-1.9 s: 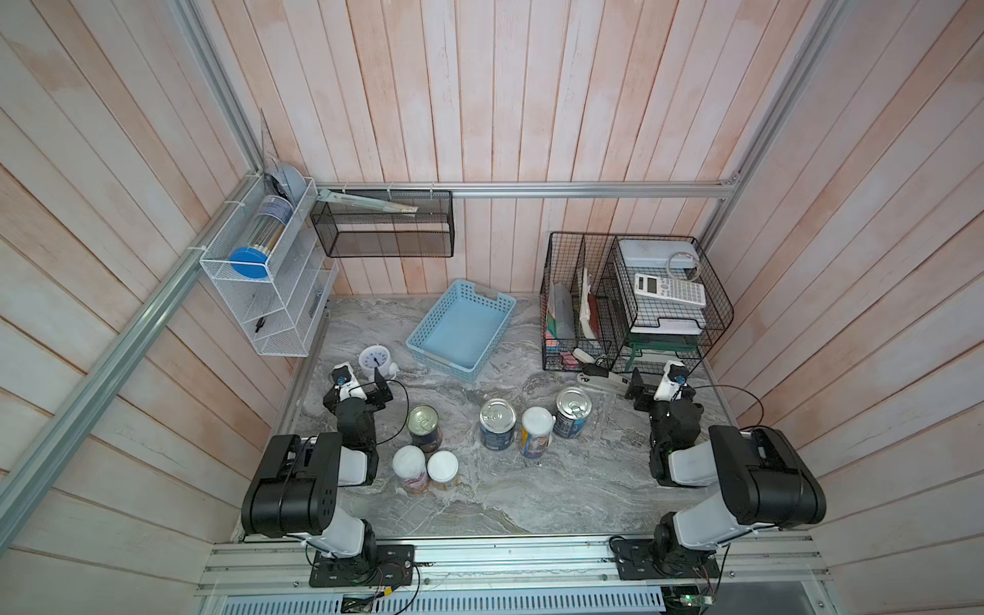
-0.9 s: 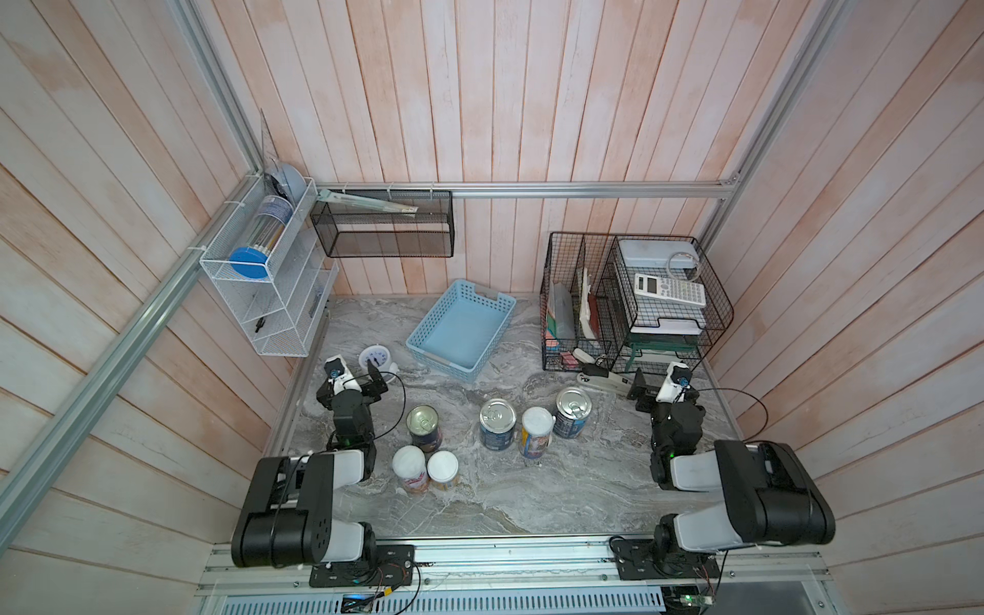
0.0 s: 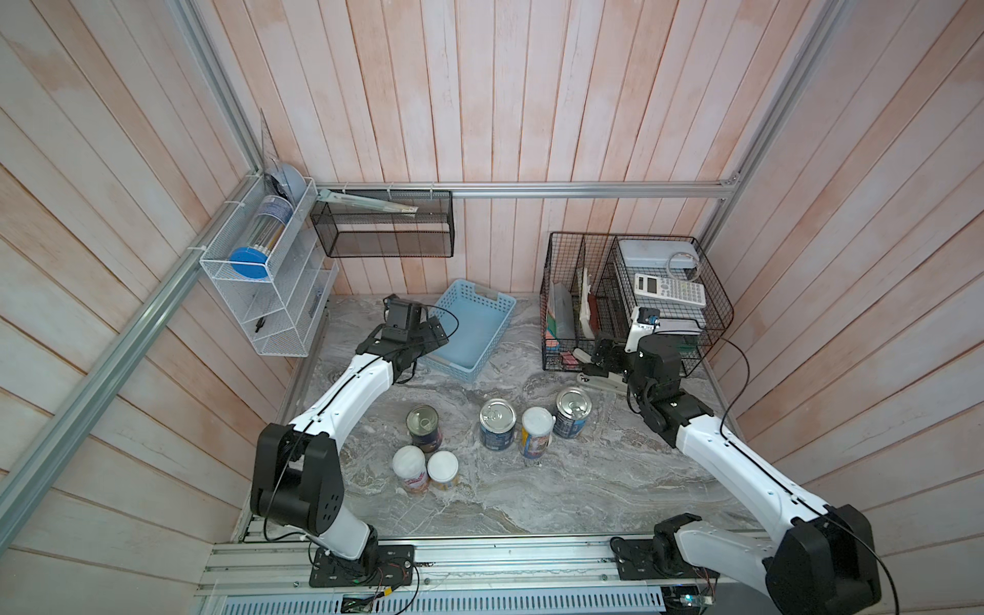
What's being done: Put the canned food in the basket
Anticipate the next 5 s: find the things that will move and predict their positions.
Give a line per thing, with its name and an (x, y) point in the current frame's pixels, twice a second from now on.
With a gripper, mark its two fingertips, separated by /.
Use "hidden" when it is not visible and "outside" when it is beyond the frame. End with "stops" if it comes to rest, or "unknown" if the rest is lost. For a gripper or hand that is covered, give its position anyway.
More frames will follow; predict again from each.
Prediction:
light blue plastic basket: (461, 329) (461, 329) (461, 329) (472, 334) (478, 357) (484, 373) stops
blue can with pull tab: (572, 412) (572, 412) (572, 412) (572, 412) (572, 412) (572, 412) (572, 412) (572, 412) (572, 415) (576, 417) (556, 341)
robot's left gripper: (407, 346)/(440, 330) (418, 360)/(450, 344) (420, 371)/(450, 356) (424, 357)/(437, 353) (419, 366)/(428, 366) (425, 373)/(433, 375) (423, 376)/(441, 380) (415, 373)/(448, 379) (413, 372)/(447, 378) (410, 371)/(444, 376) (404, 367)/(439, 371)
robot's right gripper: (598, 332)/(638, 337) (585, 343)/(623, 344) (581, 345)/(619, 345) (579, 347)/(616, 345) (562, 347)/(599, 341) (552, 360)/(587, 352) (557, 388)/(593, 382) (552, 394)/(587, 387) (559, 414)/(594, 406) (563, 419)/(596, 411) (547, 339)/(582, 330)

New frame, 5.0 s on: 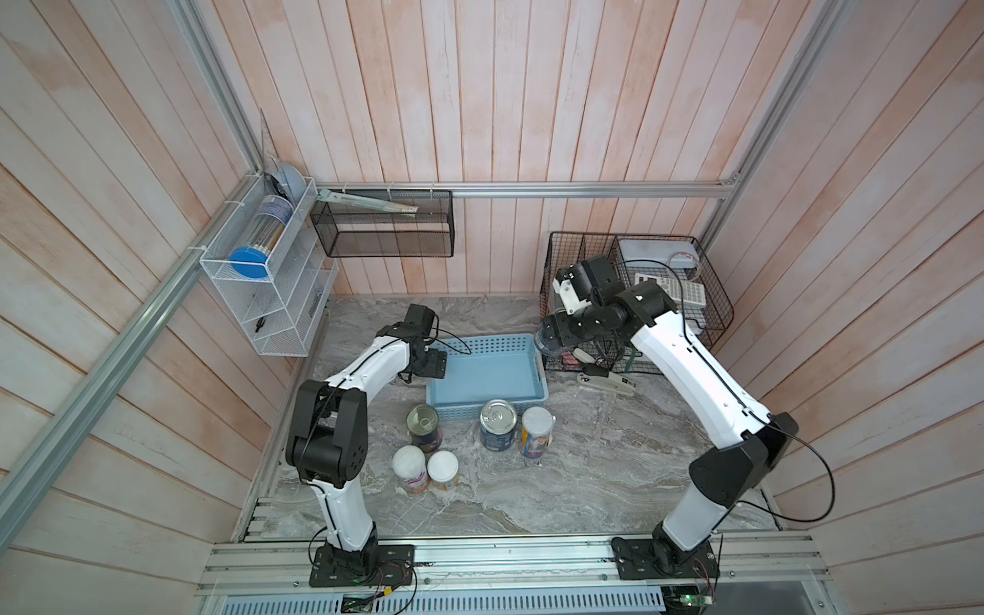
blue can with pull tab: (555, 335) (530, 349) (521, 367) stops
robot's left gripper: (403, 367)/(438, 370) (398, 365)/(433, 366) (397, 364)/(433, 365) (398, 364)/(433, 365) (398, 364)/(434, 365) (397, 364)/(433, 365) (383, 351)/(424, 349) (419, 394)/(458, 396) (411, 410)/(450, 408) (407, 412)/(447, 407) (400, 422)/(441, 417)
robot's right gripper: (544, 337)/(579, 327) (505, 343)/(534, 333) (509, 369)/(537, 357) (510, 375)/(536, 362) (509, 378)/(535, 364) (509, 365)/(538, 351) (527, 353)/(560, 339) (533, 370)/(565, 356) (535, 377)/(568, 363) stops

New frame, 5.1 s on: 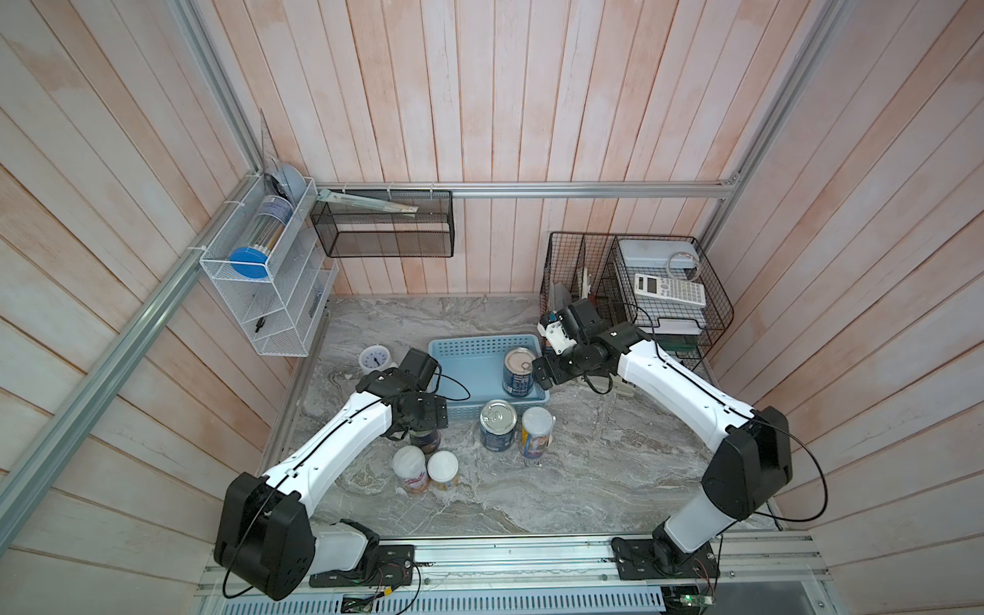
dark can with gold lid: (424, 427) (424, 427) hidden (449, 349) stops
robot's left gripper: (400, 425)/(441, 420) (407, 431)/(438, 427) (399, 392)/(433, 389) (428, 343)/(460, 344) (432, 351)/(461, 351) (435, 355)/(462, 354) (432, 341)/(467, 340) (394, 395)/(437, 387) (384, 455)/(426, 441) (394, 473)/(434, 459) (395, 472)/(423, 464)
robot's right gripper: (534, 378)/(566, 364) (533, 377)/(565, 363) (532, 379)/(564, 366) (534, 383)/(566, 369) (535, 386)/(567, 372) (536, 393)/(567, 379) stops

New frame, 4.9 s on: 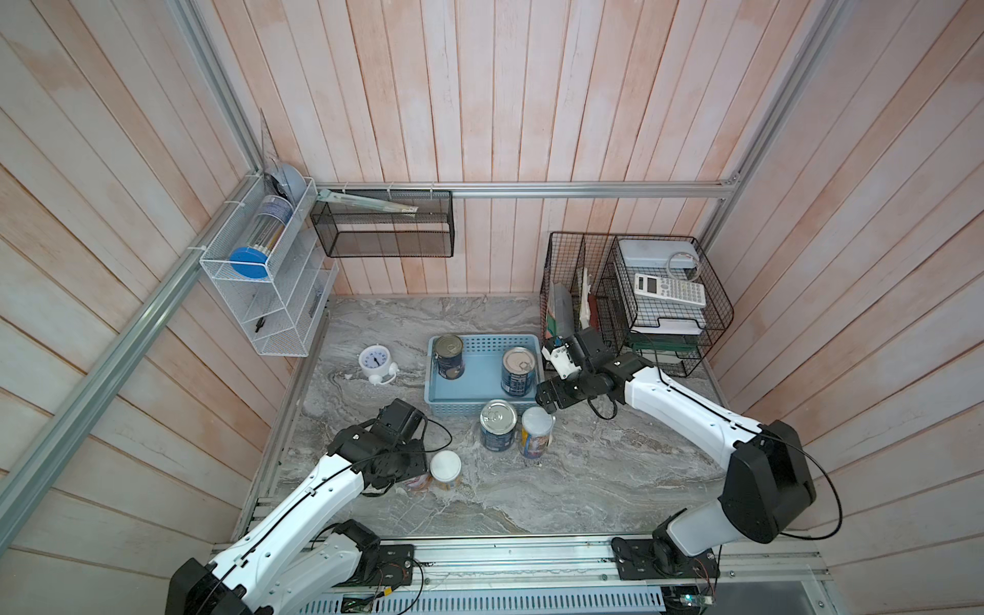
pink can with white lid: (412, 469) (412, 420) (442, 382) (448, 371) (445, 380) stops
tall yellow can with white lid: (535, 434) (535, 434) (535, 434) (535, 434) (535, 434) (535, 434) (535, 434) (535, 434) (535, 434) (536, 432) (542, 409)
robot's left gripper: (397, 472)/(423, 464) (392, 431)/(422, 424) (429, 370)/(457, 372) (435, 365)/(461, 367) (433, 378)/(458, 381) (426, 383)/(462, 389) (419, 359)/(460, 360) (402, 367)/(443, 365) (398, 373)/(439, 370) (395, 381)/(436, 377) (386, 390)/(426, 383)
robot's right gripper: (537, 400)/(568, 387) (536, 399)/(567, 386) (535, 399)/(566, 386) (536, 402)/(567, 388) (537, 401)/(569, 387) (535, 396)/(566, 381) (530, 424)/(558, 404) (524, 425)/(553, 404) (526, 438)/(553, 416) (528, 434)/(549, 418) (534, 416)/(556, 399)

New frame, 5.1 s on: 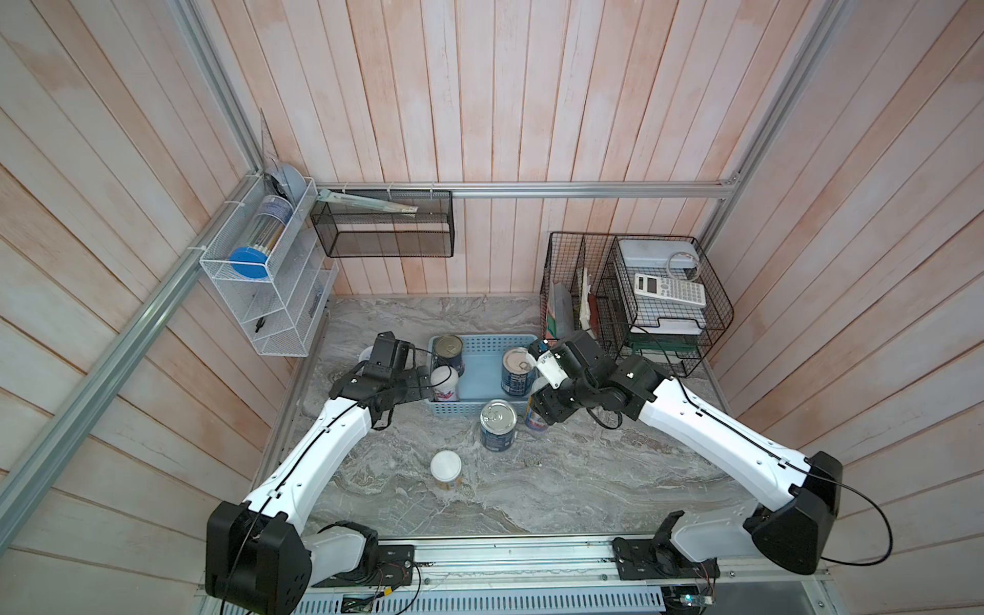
tall yellow can with white lid: (543, 403) (512, 352) (493, 344) (487, 342) stops
robot's right gripper: (533, 406)/(556, 389) (502, 357)/(525, 337) (472, 341)/(492, 322) (477, 348)/(496, 331) (474, 348)/(492, 333) (471, 351)/(491, 334) (466, 340)/(491, 320) (476, 371)/(503, 346) (486, 426)/(513, 401) stops

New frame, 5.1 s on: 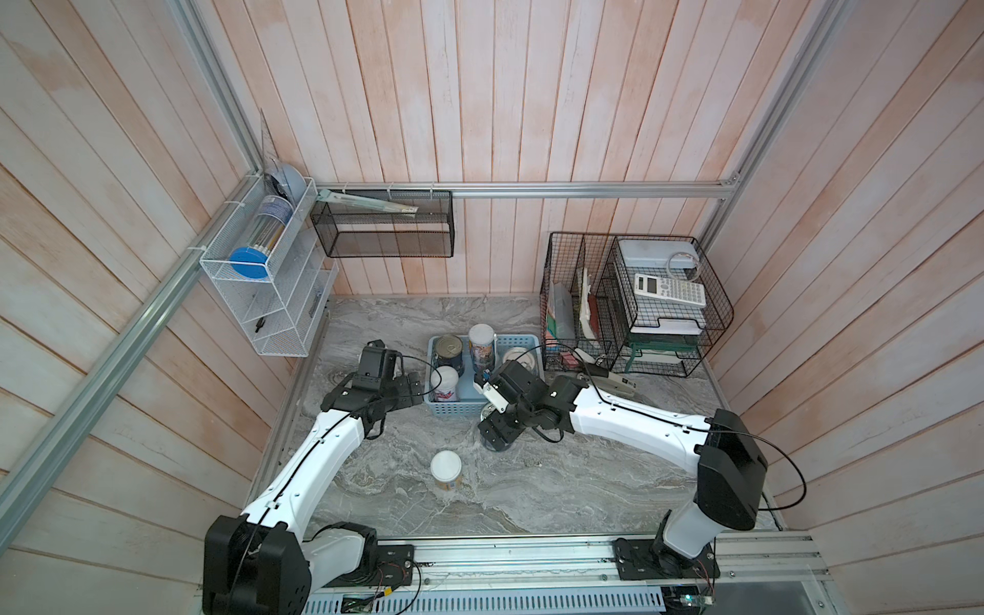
blue can with silver lid: (497, 424) (497, 424) (497, 424) (497, 424) (498, 424) (498, 424) (499, 425) (502, 425) (504, 410) (487, 371) (481, 374)
robot's right gripper: (483, 434)/(510, 407) (485, 432)/(513, 403) (486, 429)/(513, 400) (488, 429)/(515, 399) (489, 431)/(519, 405) (486, 429)/(517, 406) (486, 428)/(516, 406) (491, 432)/(521, 409) (492, 418)/(522, 393) (473, 368)/(504, 345) (468, 375)/(496, 353)

